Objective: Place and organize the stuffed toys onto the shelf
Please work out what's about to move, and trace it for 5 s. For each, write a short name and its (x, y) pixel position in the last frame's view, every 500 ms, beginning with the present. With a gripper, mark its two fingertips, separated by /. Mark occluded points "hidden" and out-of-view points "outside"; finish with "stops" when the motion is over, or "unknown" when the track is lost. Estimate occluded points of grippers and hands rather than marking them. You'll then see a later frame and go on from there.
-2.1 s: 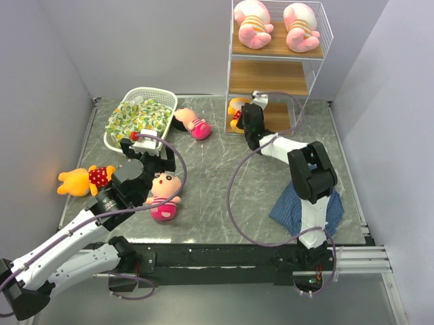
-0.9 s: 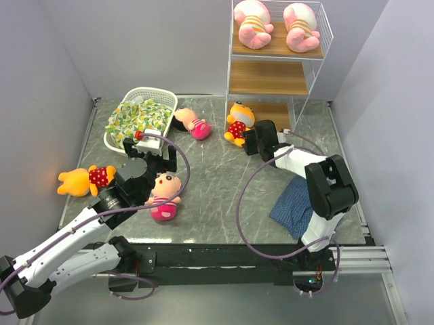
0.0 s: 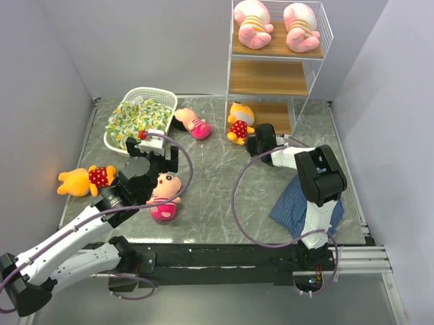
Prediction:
yellow plush in red dotted dress: (241, 122) (241, 115) (241, 111) stops
plush doll in pink striped outfit: (164, 195) (164, 195) (164, 195) (164, 195) (164, 195) (165, 195) (175, 193) (196, 182) (199, 180) stops
robot's left gripper: (148, 142)/(175, 148) (150, 143)/(177, 148) (150, 143)/(177, 149) (150, 144)/(177, 149) (152, 169)/(178, 170) (144, 187)/(166, 183) (173, 182)/(173, 182) (192, 171)/(194, 170) (185, 155)/(205, 148) (159, 138)/(183, 137) (150, 142)/(175, 141)
robot's right gripper: (246, 141)/(246, 142) (248, 128)/(248, 128) (248, 123)/(248, 124) (248, 120)/(251, 127) (247, 141)/(251, 147) (234, 160)/(239, 164) (217, 171)/(222, 173) (221, 178)/(228, 180) (216, 193)/(223, 196) (207, 197)/(214, 203) (197, 192)/(204, 198)

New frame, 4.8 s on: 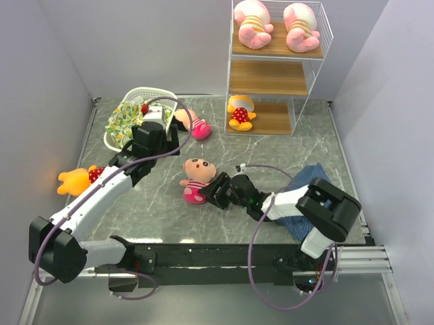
plush doll in pink striped outfit: (198, 180) (199, 179) (195, 176) (235, 138) (257, 105) (257, 87) (253, 77) (250, 73) (250, 73) (250, 68) (250, 66)
robot's right gripper: (199, 191)/(205, 198) (196, 193)/(203, 200) (198, 192)/(198, 192) (229, 150)/(229, 150) (253, 116)/(253, 116) (254, 99)/(254, 99) (250, 91)/(250, 91) (261, 87)/(264, 93) (255, 90)/(259, 97) (252, 80)/(255, 86) (251, 81)/(256, 89)

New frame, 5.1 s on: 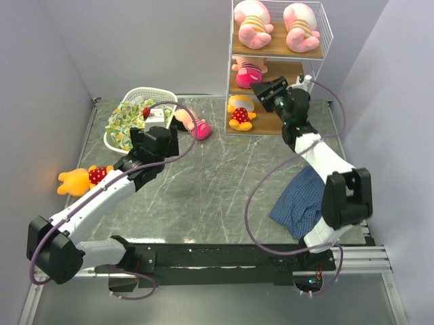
yellow plush in red dotted dress: (85, 181) (86, 181) (87, 181) (84, 174) (86, 156) (133, 137) (173, 139) (181, 141) (196, 144) (219, 153) (226, 168)
robot's left gripper: (144, 143)/(170, 141) (106, 166)/(123, 148) (83, 184)/(90, 162) (92, 185)/(93, 179) (86, 157)/(86, 157) (147, 139)/(148, 138) (177, 145)/(177, 145) (184, 148)/(183, 149) (185, 139)/(187, 148) (166, 115)/(183, 119) (137, 136)/(160, 134)
robot's right gripper: (252, 84)/(256, 92) (247, 130)/(253, 135) (234, 147)/(240, 148) (231, 150)/(238, 152) (225, 156)/(232, 157) (217, 160)/(221, 160) (199, 167)/(200, 170) (193, 169)/(192, 173) (199, 169)/(199, 169) (236, 174)/(236, 174) (247, 192)/(253, 192)

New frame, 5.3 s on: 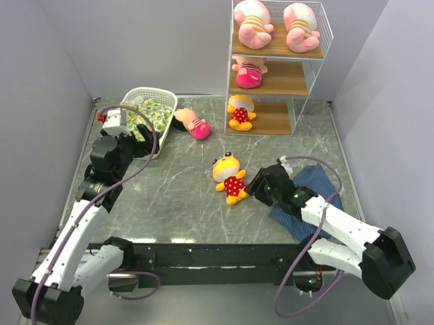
yellow plush in red dotted dress: (230, 177) (230, 177) (229, 177) (237, 170) (262, 147) (276, 126) (273, 117) (270, 109) (271, 110) stops
robot's right gripper: (246, 189)/(256, 195) (245, 186)/(252, 195) (242, 189)/(248, 195) (247, 178)/(247, 178) (275, 155)/(275, 155) (283, 135)/(283, 135) (278, 125)/(278, 125) (277, 111)/(277, 112) (280, 114)/(281, 120) (279, 115)/(281, 125) (272, 118)/(276, 127)

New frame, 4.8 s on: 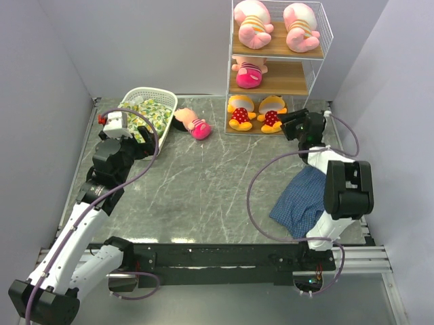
plush doll in pink striped outfit: (191, 123) (191, 123) (191, 123) (191, 123) (193, 129) (202, 154) (204, 176) (201, 181) (201, 181) (222, 157) (259, 123)
robot's right gripper: (278, 115)/(281, 125) (226, 128)/(233, 133) (205, 135)/(212, 141) (202, 124)/(208, 133) (204, 133)/(204, 133) (218, 163)/(218, 163) (218, 189)/(220, 189) (220, 184)/(231, 185) (218, 184)/(226, 188) (222, 178)/(222, 178) (267, 138)/(267, 138)

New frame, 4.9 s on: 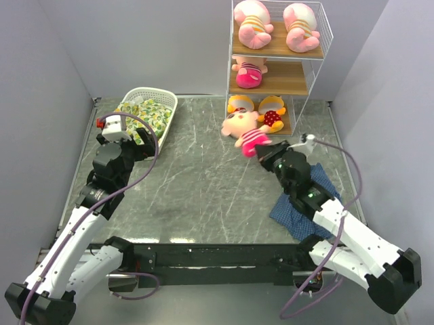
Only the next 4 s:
plush doll in pink striped outfit: (245, 131) (283, 106) (290, 90) (289, 75) (286, 68) stops
robot's left gripper: (128, 138)/(153, 134) (128, 138)/(154, 134) (128, 138)/(154, 135) (129, 138)/(154, 135) (129, 138)/(155, 135) (130, 138)/(155, 135) (159, 138)/(181, 145) (177, 145)/(193, 158) (172, 143)/(190, 156)
robot's right gripper: (257, 146)/(257, 146) (289, 120)/(289, 120) (295, 102)/(295, 102) (291, 86)/(291, 86) (289, 76)/(291, 82) (285, 79)/(292, 97) (270, 131)/(286, 138) (266, 153)/(282, 156) (263, 155)/(279, 158)

